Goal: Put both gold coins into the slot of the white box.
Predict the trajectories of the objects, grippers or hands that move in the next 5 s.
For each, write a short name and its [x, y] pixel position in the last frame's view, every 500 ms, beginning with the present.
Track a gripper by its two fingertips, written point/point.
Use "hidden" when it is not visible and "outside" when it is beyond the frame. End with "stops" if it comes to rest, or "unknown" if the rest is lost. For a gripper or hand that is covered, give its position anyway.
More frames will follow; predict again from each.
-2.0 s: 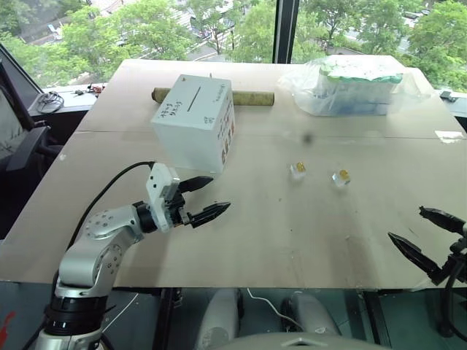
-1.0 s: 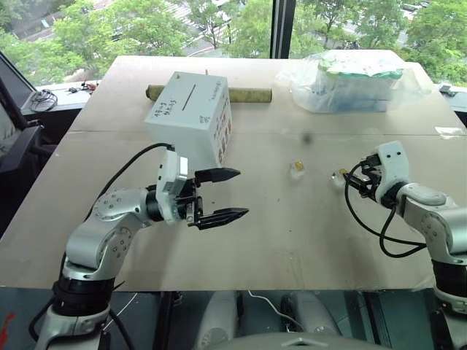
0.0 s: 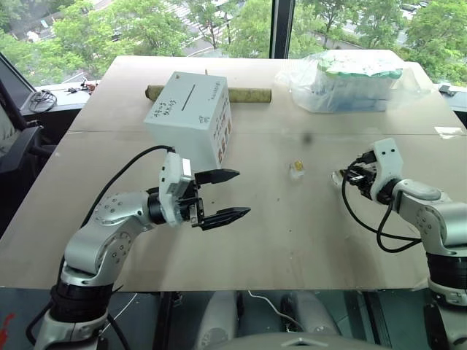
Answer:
gold coin: [344, 174] [344, 174] [340, 163] [310, 140] [274, 127] [274, 128] [272, 130] [265, 134] [233, 111] [188, 78] [184, 88]
left gripper: [240, 173]/[251, 209] [240, 173]/[252, 208] [244, 165]/[257, 198] [252, 139]/[263, 155] [258, 121]/[266, 121] [261, 129]/[268, 130] [262, 130]/[268, 131] [263, 134]/[266, 135] [232, 112]/[234, 114] [187, 79]/[190, 81] [184, 88]/[187, 90]
right gripper: [340, 171]/[350, 168] [340, 171]/[348, 169] [338, 162]/[342, 160] [310, 139]/[313, 135] [274, 125]/[277, 120] [273, 126]/[277, 121] [271, 128]/[275, 123] [268, 134]/[274, 125] [280, 152]/[293, 127] [298, 166]/[318, 125] [301, 166]/[320, 124]

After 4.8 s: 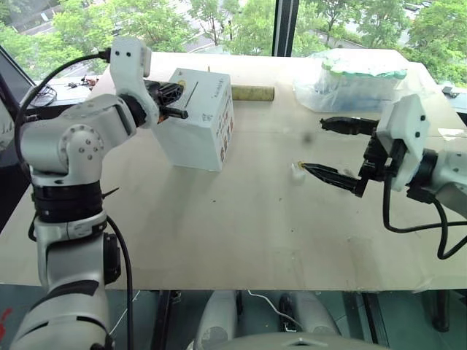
gold coin: [300, 166] [300, 166] [300, 166] [300, 166] [299, 165] [298, 163] hidden hidden hidden [259, 122] [244, 115]
left gripper: [180, 86]/[183, 88] [189, 91]/[192, 93] [190, 84]/[197, 87] [214, 138]/[219, 147] [231, 179]/[234, 193] [231, 181]/[235, 195] [231, 180]/[235, 194] [235, 172]/[239, 185] [245, 153]/[248, 161] [254, 133]/[257, 137] [244, 118]/[246, 119]
right gripper: [301, 164]/[320, 122] [301, 168]/[321, 126] [300, 172]/[321, 133] [300, 170]/[324, 147] [298, 167]/[319, 153] [295, 164]/[309, 153] [295, 162]/[303, 157] [290, 155]/[294, 152] [277, 140]/[280, 136] [264, 124]/[267, 120] [267, 125]/[272, 115]

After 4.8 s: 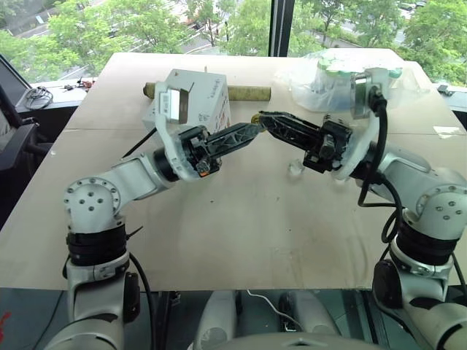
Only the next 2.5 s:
gold coin: [258, 122] [222, 103] [185, 84] [175, 91] hidden hidden
left gripper: [258, 125]/[260, 127] [222, 106]/[224, 108] [185, 87]/[188, 89] [180, 93]/[184, 95] [193, 94]/[199, 97] [199, 91]/[207, 93]
right gripper: [258, 118]/[260, 114] [279, 135]/[288, 116] [300, 153]/[316, 118] [309, 162]/[329, 121] [306, 164]/[328, 123] [304, 170]/[328, 131]

